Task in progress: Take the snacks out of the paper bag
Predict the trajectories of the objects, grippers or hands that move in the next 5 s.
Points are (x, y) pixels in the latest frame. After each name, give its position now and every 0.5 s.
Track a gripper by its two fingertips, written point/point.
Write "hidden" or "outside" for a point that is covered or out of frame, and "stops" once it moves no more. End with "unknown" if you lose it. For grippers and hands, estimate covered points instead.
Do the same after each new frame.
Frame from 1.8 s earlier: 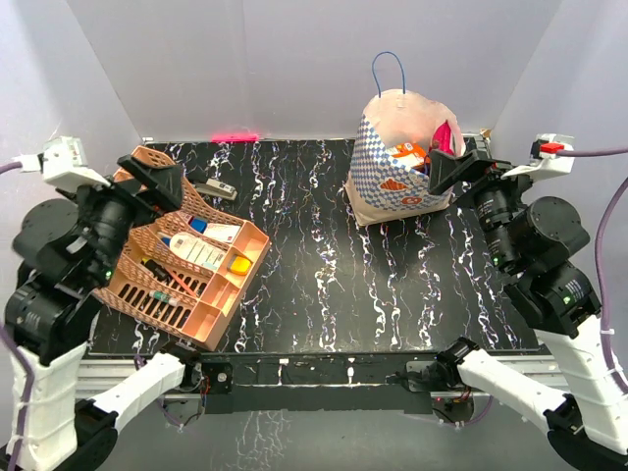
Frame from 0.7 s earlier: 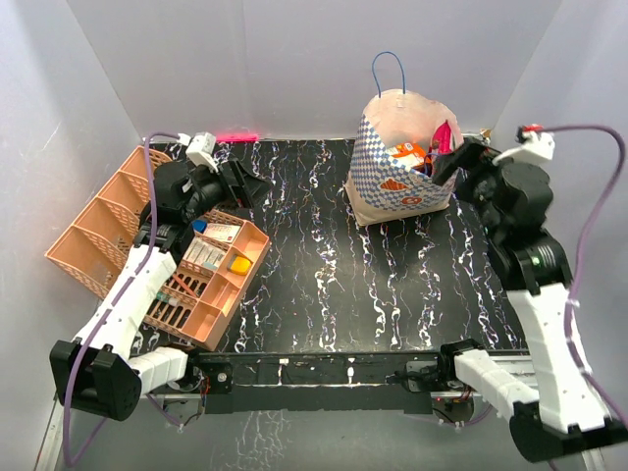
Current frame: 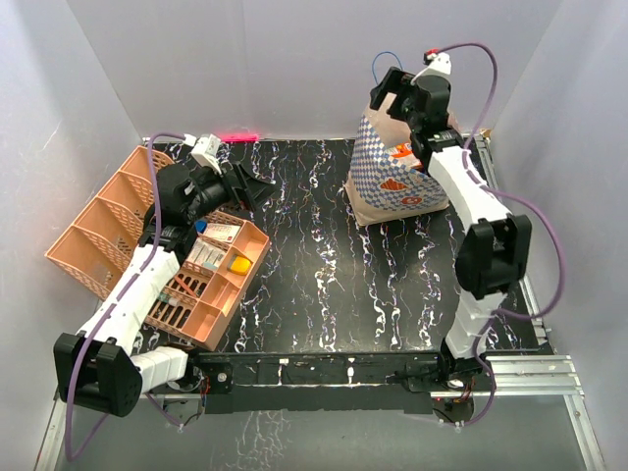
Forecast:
blue checkered paper bag: (402, 162) (402, 162) (400, 163) (392, 166) (373, 182) (356, 189) (352, 190) (352, 190) (352, 190) (352, 190) (353, 197)
pink REAL crisps bag: hidden hidden (436, 154) (420, 144) (361, 158) (336, 168) (334, 170) (334, 170) (334, 170) (334, 170) (330, 177)
orange snack packet: (407, 160) (407, 160) (402, 160) (384, 158) hidden (341, 198) (342, 199) (342, 199) (342, 199) (342, 199) (339, 205)
robot's left gripper: (255, 183)/(277, 186) (257, 184)/(279, 186) (258, 186)/(280, 187) (259, 187)/(280, 188) (263, 191)/(283, 191) (267, 202)/(275, 197) (309, 219)/(323, 208) (306, 212)/(322, 199) (312, 202)/(320, 192) (316, 194)/(317, 192) (304, 201)/(304, 201)
robot's right gripper: (373, 90)/(404, 99) (365, 79)/(390, 85) (366, 79)/(370, 79) (343, 99)/(345, 99) (309, 172)/(310, 172) (306, 217)/(328, 207) (380, 168)/(424, 163) (388, 127)/(430, 129) (386, 92)/(416, 98) (381, 103)/(385, 104) (376, 115)/(378, 115)

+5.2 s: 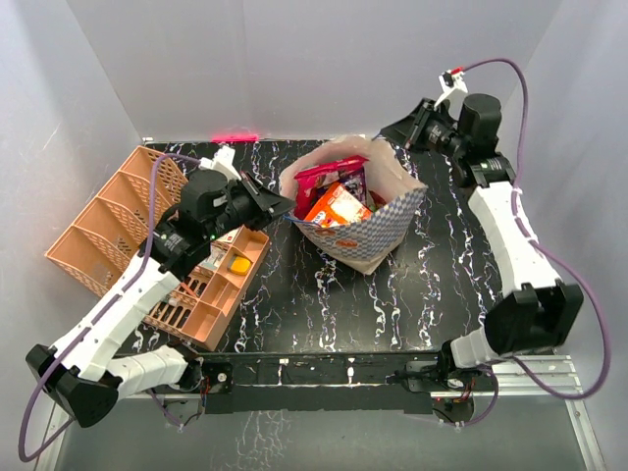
blue checkered paper bag: (353, 203) (316, 227) (321, 204) (314, 175) (277, 157) (287, 168) (296, 193) (302, 211) (303, 217) stops
pink REAL crisps bag: (328, 183) (332, 196) (340, 177) (335, 150) (301, 136) (317, 166) (331, 193) (338, 209) stops
orange snack packet: (338, 210) (304, 235) (309, 211) (305, 178) (272, 163) (274, 171) (285, 186) (291, 200) (297, 213) stops
blue Slendy snack packet: hidden (320, 236) (322, 216) (314, 187) (280, 170) (275, 176) (280, 185) (283, 194) (287, 199) stops
purple snack packet: (352, 189) (343, 228) (346, 212) (340, 185) (304, 171) (302, 191) (312, 211) (318, 222) hidden hidden hidden
robot's left gripper: (293, 200)/(293, 200) (259, 147)/(259, 147) (265, 118)/(265, 117) (260, 82)/(260, 82) (225, 63)/(225, 63) (275, 77)/(275, 77) (302, 127)/(302, 126) (323, 149)/(323, 149) (342, 137)/(342, 137) (339, 143)/(339, 143) (335, 149)/(335, 149)
robot's right gripper: (382, 130)/(383, 130) (385, 164)/(387, 165) (383, 165)/(385, 166) (374, 144)/(375, 145) (326, 145)/(327, 146) (342, 191)/(344, 192) (354, 229)/(366, 231) (375, 242)/(407, 242) (345, 226)/(368, 223) (314, 236)/(335, 236) (323, 223)/(353, 230)

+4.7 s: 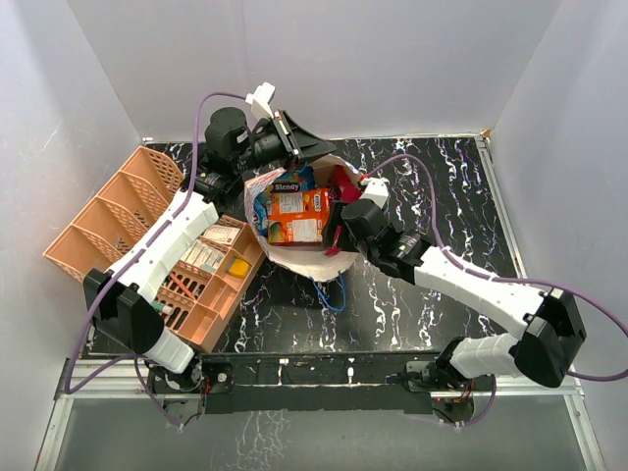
blue checkered paper bag: (303, 218) (302, 217) (302, 218) (302, 220) (302, 221) (302, 219) (303, 214) (304, 210) stops
pink REAL crisps bag: (341, 211) (341, 210) (341, 208) (340, 207) (334, 203) (335, 200) (395, 193) (442, 206) (433, 202) (449, 198) (458, 223)
robot's left gripper: (335, 147)/(336, 147) (335, 151)/(335, 151) (332, 155)/(332, 154) (330, 155)/(330, 155) (329, 152)/(330, 152) (323, 148)/(323, 147) (316, 145)/(317, 145) (315, 145)/(316, 145) (316, 145)/(316, 145) (318, 145)/(318, 145) (319, 151)/(320, 150)
robot's right gripper: (323, 231)/(350, 234) (324, 217)/(355, 227) (339, 216)/(353, 221) (329, 213)/(333, 213) (322, 207)/(326, 207) (315, 192)/(318, 191) (370, 169)/(373, 168) (445, 187)/(448, 188) (441, 180)/(444, 182) (477, 177)/(478, 179) (474, 248)/(483, 270)

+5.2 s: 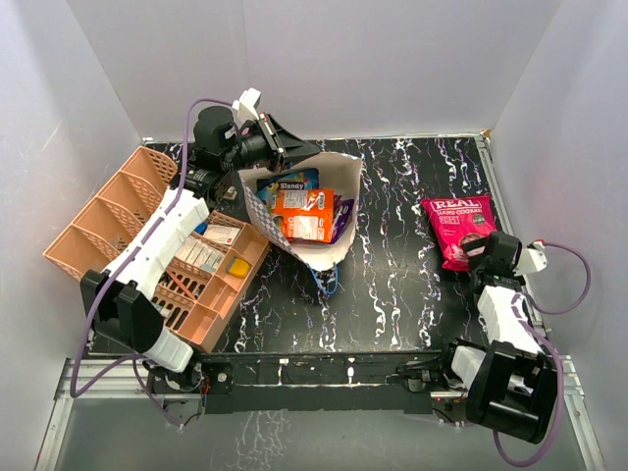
orange snack packet: (304, 214) (303, 221) (303, 221) (302, 222) (302, 222) (302, 221) (301, 220) (297, 219) (297, 218) (329, 211) (403, 197)
robot's left gripper: (319, 149)/(319, 149) (319, 161)/(319, 161) (318, 167)/(318, 166) (317, 167)/(318, 166) (317, 168)/(317, 168) (316, 169)/(316, 168) (316, 169)/(316, 169) (316, 169)/(316, 169) (315, 170)/(316, 169) stops
robot's right gripper: (472, 247)/(485, 277) (463, 201)/(483, 232) (309, 213)/(340, 208) (294, 225)/(325, 218) (300, 228)/(334, 229) (304, 221)/(338, 226) (288, 221)/(317, 224) (281, 218)/(294, 218) (291, 222)/(293, 222) (323, 208)/(326, 208) (418, 203)/(421, 203)

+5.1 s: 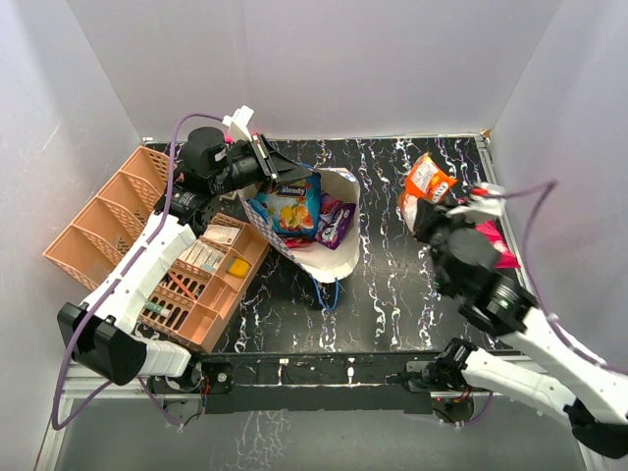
orange snack packet: (425, 192) (461, 188) (466, 203) (469, 217) (471, 231) (474, 239) (477, 242) stops
robot's right gripper: (419, 198)/(423, 199) (452, 186)/(455, 188) (480, 218)/(481, 221) (481, 234)/(480, 249) (495, 236)/(496, 265) (463, 189)/(479, 215) (350, 206)/(372, 199) (310, 240)/(327, 222) (292, 224)/(320, 218) (285, 203)/(319, 202) (286, 188)/(320, 187)

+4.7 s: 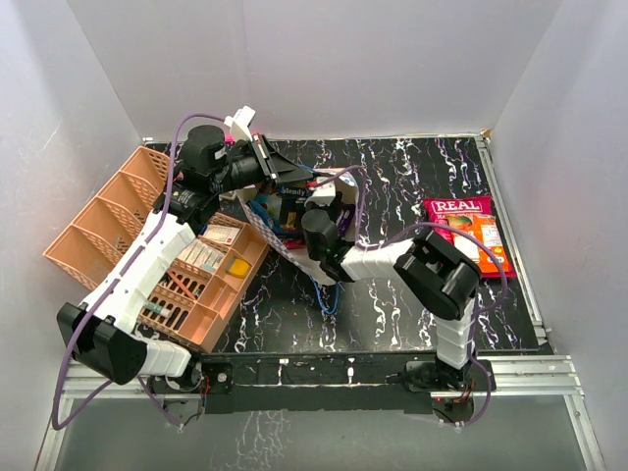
blue Slendy snack packet: (286, 205) (283, 206) (283, 208) (287, 215) (291, 222) (291, 221) (291, 220) (289, 217) (287, 214) (289, 212) (299, 212)
robot's right gripper: (285, 198)/(319, 197) (287, 189)/(317, 186) (288, 191)/(291, 190) (298, 205)/(300, 205) (311, 209)/(315, 208) (295, 233)/(324, 236) (291, 233)/(321, 241) (286, 230)/(312, 242) (291, 231)/(298, 233) (293, 223)/(301, 224) (299, 219)/(307, 220)

